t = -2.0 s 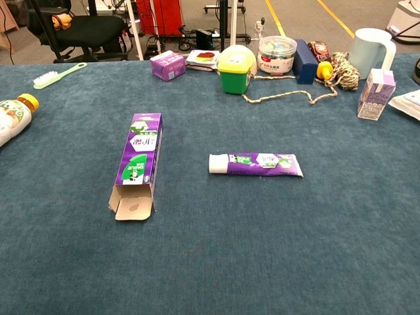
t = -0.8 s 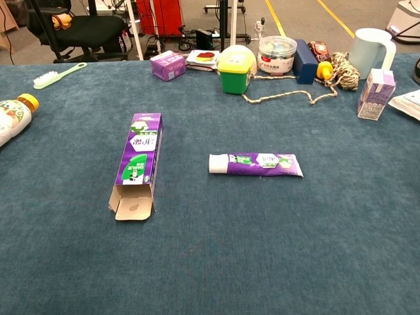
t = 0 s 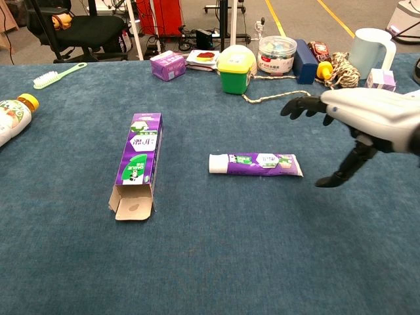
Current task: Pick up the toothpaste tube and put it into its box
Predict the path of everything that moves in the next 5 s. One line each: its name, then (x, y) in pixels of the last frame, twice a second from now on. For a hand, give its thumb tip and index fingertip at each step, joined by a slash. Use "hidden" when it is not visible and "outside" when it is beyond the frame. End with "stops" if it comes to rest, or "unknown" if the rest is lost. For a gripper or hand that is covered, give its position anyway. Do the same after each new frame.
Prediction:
purple toothpaste tube: (255, 165) (255, 165) (255, 165) (255, 165) (255, 165) (258, 163) (267, 158) (304, 131) (335, 115) (359, 110) (379, 104)
left robot hand: outside outside outside outside outside outside outside outside (40, 102)/(108, 36) (94, 124)/(167, 86) (112, 145)/(186, 122)
right robot hand: (316, 184)/(282, 114) (277, 184)/(253, 129) (260, 179)/(241, 132) (248, 179)/(233, 138) (249, 181)/(237, 148) (252, 175)/(243, 151) (259, 168)/(252, 146) (294, 140)/(288, 118) (323, 123)/(318, 100) (346, 118)/(343, 95) (365, 112)/(363, 89)

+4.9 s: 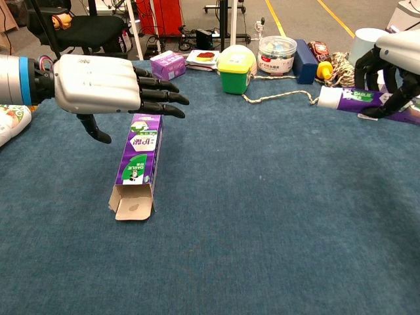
purple toothpaste tube: (376, 105) (388, 101) (392, 102) (386, 106) (369, 106) (323, 94) (292, 90) (278, 90) (281, 89) (282, 98) (272, 97)
purple toothpaste box: (139, 159) (139, 159) (138, 162) (126, 137) (116, 112) (127, 99) (153, 93) (177, 94) (179, 96) (182, 94) (190, 91)
left robot hand: (110, 141)/(184, 116) (122, 161)/(195, 144) (120, 163)/(188, 151) (109, 145)/(160, 125) (102, 125)/(142, 96) (116, 113)/(154, 77) (145, 108)/(180, 71) (168, 109)/(204, 72) (170, 113)/(206, 75) (173, 110)/(209, 72) (178, 112)/(212, 70)
right robot hand: (362, 112)/(360, 90) (376, 109)/(374, 86) (380, 110)/(379, 88) (375, 114)/(373, 91) (358, 116)/(355, 91) (310, 105)/(304, 79) (280, 100)/(272, 74) (266, 100)/(259, 75) (269, 98)/(262, 73) (272, 108)/(264, 83) (264, 108)/(255, 79)

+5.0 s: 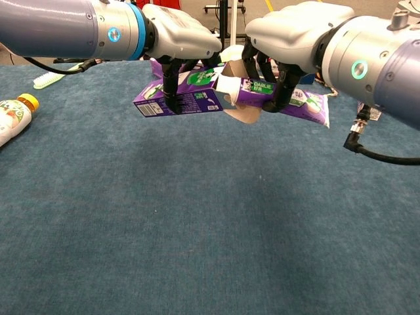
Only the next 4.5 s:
purple toothpaste tube: (272, 97) (285, 102) (294, 107) (288, 104) (279, 99) (266, 83) hidden hidden hidden hidden
purple toothpaste box: (190, 91) (187, 98) (191, 106) (198, 110) (210, 114) (218, 114) (223, 109) (215, 104) (175, 116) (191, 150)
left robot hand: (178, 112)/(212, 70) (177, 117)/(215, 76) (182, 125)/(221, 85) (189, 131)/(226, 89) (201, 135)/(235, 91) (216, 135)/(239, 84) (223, 130)/(239, 75) (215, 125)/(228, 71) (166, 136)/(198, 93) (176, 139)/(228, 93)
right robot hand: (264, 108)/(255, 79) (278, 113)/(266, 89) (291, 119)/(277, 95) (282, 119)/(267, 93) (276, 119)/(260, 91) (271, 103)/(253, 75) (282, 48)/(265, 28) outside (396, 57)/(369, 1) (419, 75)/(393, 18)

